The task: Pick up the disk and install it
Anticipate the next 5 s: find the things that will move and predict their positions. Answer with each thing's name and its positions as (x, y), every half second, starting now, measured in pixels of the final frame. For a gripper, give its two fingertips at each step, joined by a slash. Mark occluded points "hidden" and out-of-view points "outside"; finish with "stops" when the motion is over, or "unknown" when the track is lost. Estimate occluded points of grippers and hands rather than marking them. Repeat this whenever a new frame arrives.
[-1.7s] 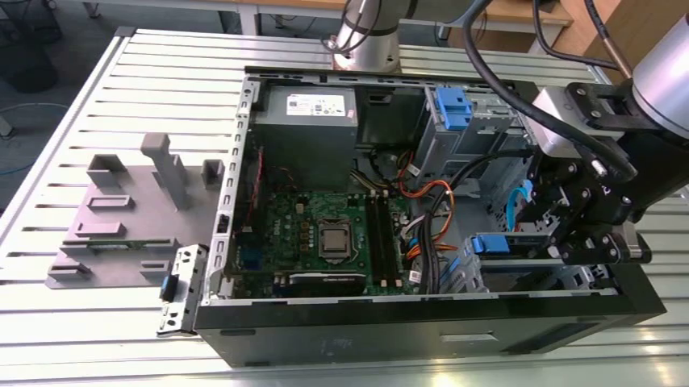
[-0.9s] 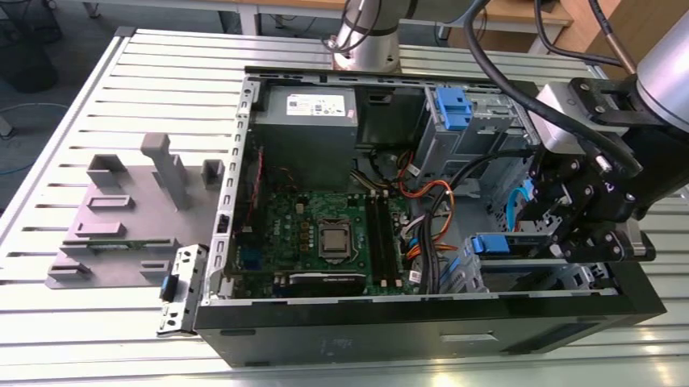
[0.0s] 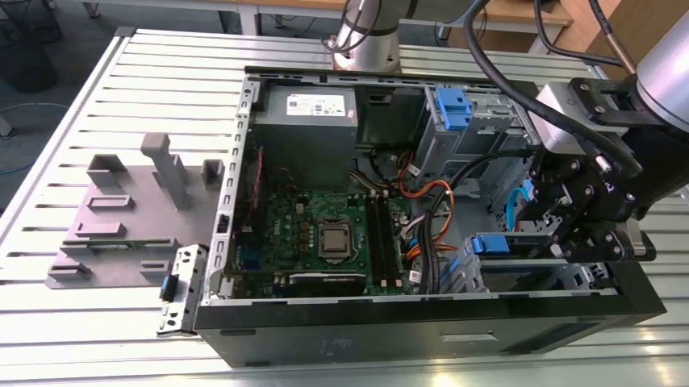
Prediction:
gripper: (527, 219)/(540, 252) (527, 219)/(540, 253) (527, 219)/(540, 253) (526, 219)/(539, 252) (525, 219)/(538, 253) (527, 218)/(540, 251) (527, 218)/(540, 251) (527, 217)/(540, 250) (532, 212)/(545, 246) (537, 206)/(551, 241) (540, 203)/(554, 238)

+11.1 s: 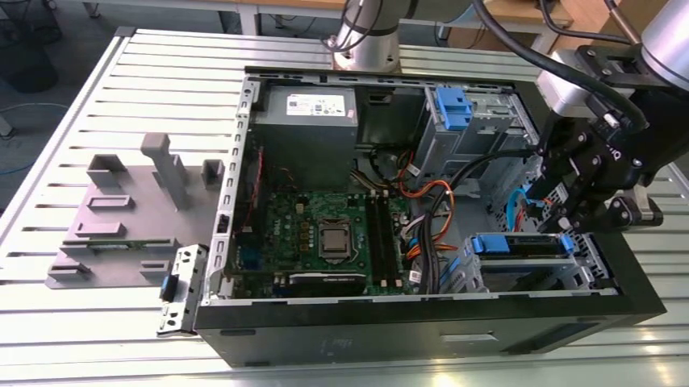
gripper: (534, 197)/(548, 229) (534, 198)/(547, 230) (533, 199)/(547, 230) (533, 199)/(547, 230) (535, 205)/(543, 225) (538, 212)/(540, 218) (538, 212)/(540, 217) (538, 212)/(540, 217) (538, 216)/(540, 221) (537, 221)/(539, 226) (536, 222)/(538, 227)

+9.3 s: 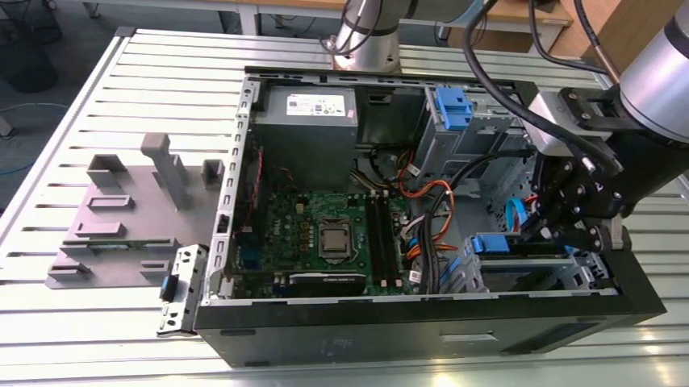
gripper: (530, 231)/(532, 236) (529, 232)/(531, 237) (529, 232)/(531, 237) (529, 231)/(531, 237) (528, 229)/(532, 240) (528, 229)/(533, 240) (532, 225)/(536, 236) (535, 222)/(540, 233) (536, 221)/(541, 232) (539, 221)/(544, 232) (544, 221)/(549, 232)

